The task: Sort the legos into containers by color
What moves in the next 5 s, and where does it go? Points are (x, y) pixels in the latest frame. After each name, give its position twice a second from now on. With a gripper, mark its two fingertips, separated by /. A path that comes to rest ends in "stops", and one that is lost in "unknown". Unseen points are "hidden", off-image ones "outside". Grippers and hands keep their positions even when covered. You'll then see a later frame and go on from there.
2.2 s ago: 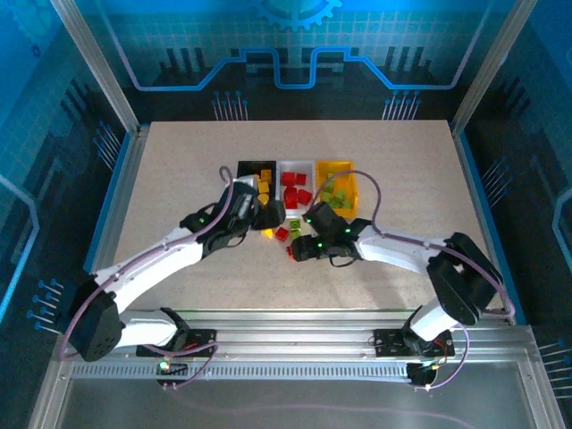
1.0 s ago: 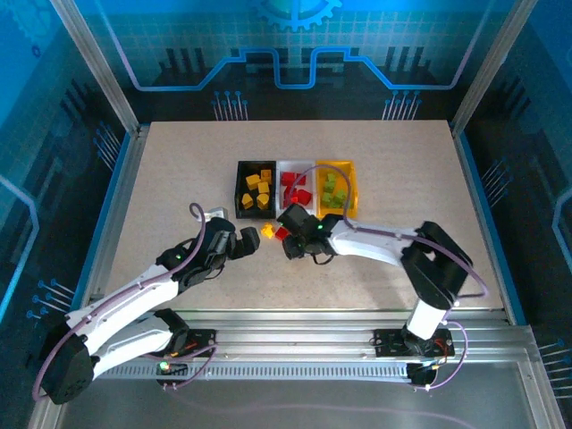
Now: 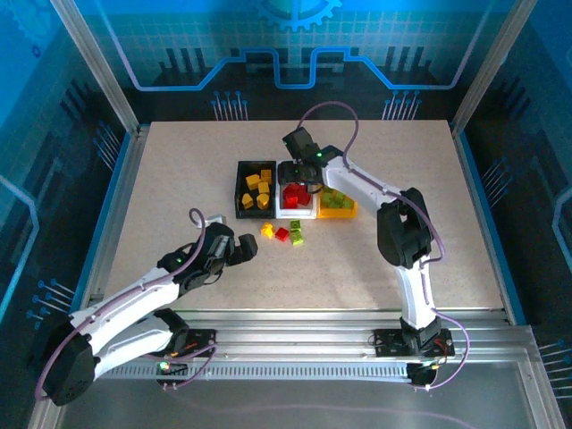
yellow lego brick: (267, 231) (267, 231) hidden hidden hidden (248, 193) stops
robot's left gripper: (221, 250)/(250, 242) (241, 236)/(265, 235) (255, 226)/(273, 227) (261, 228)/(267, 228) (255, 208)/(260, 208) (251, 178)/(263, 176) (246, 172)/(275, 165) (234, 218)/(262, 212) (224, 236)/(252, 228) (227, 239)/(255, 232) (232, 244)/(260, 237)
robot's right gripper: (285, 176)/(306, 176) (295, 195)/(316, 195) (303, 201)/(325, 201) (306, 200)/(327, 200) (310, 202)/(331, 203) (311, 212)/(332, 213) (291, 241)/(311, 237) (290, 238)/(306, 234) (297, 241)/(305, 239) (328, 187)/(337, 187) (323, 179)/(341, 180)

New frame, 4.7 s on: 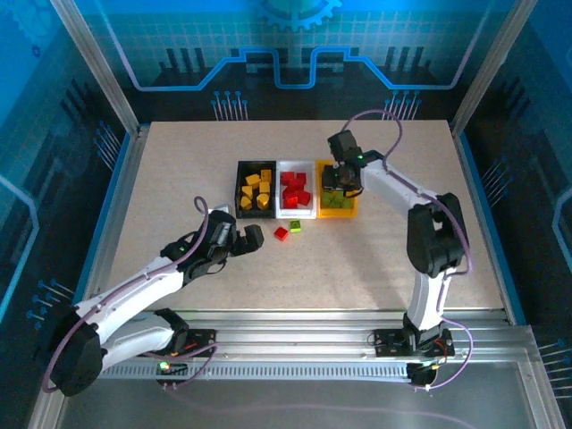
red lego brick: (282, 234) (282, 234) hidden hidden hidden hidden hidden hidden (304, 187) stops
robot's left gripper: (228, 241)/(257, 233) (241, 243)/(268, 239) (266, 234)/(288, 238) (274, 232)/(284, 235) (277, 217)/(286, 219) (290, 179)/(300, 178) (282, 180)/(309, 179) (248, 207)/(277, 204) (228, 234)/(256, 228) (226, 238)/(255, 232) (224, 241)/(253, 236)
robot's right gripper: (328, 182)/(338, 183) (323, 178)/(342, 179) (323, 190)/(343, 192) (324, 187)/(345, 189) (328, 197)/(348, 199) (333, 211)/(353, 213) (321, 221)/(342, 221) (290, 235)/(311, 232) (286, 229)/(304, 227) (291, 228)/(300, 227) (319, 217)/(328, 216)

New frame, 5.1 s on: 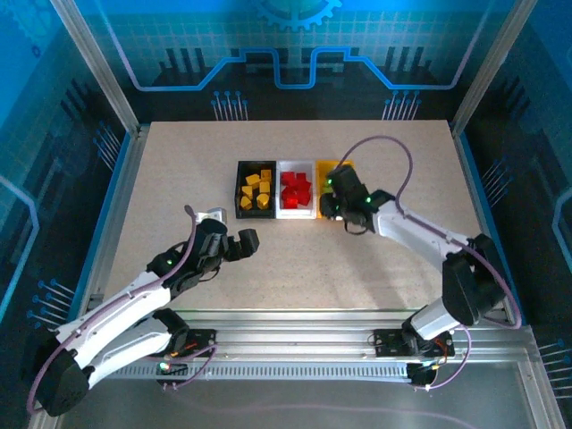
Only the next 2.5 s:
robot's left gripper: (223, 241)/(252, 235) (220, 243)/(249, 236) (193, 209)/(224, 199) (176, 196)/(207, 191) (177, 203)/(207, 199) (180, 202)/(210, 198)
robot's right gripper: (326, 205)/(336, 205) (325, 179)/(346, 181) (340, 172)/(370, 176) (360, 180)/(391, 189) (383, 188)/(416, 193) (376, 206)/(406, 205)

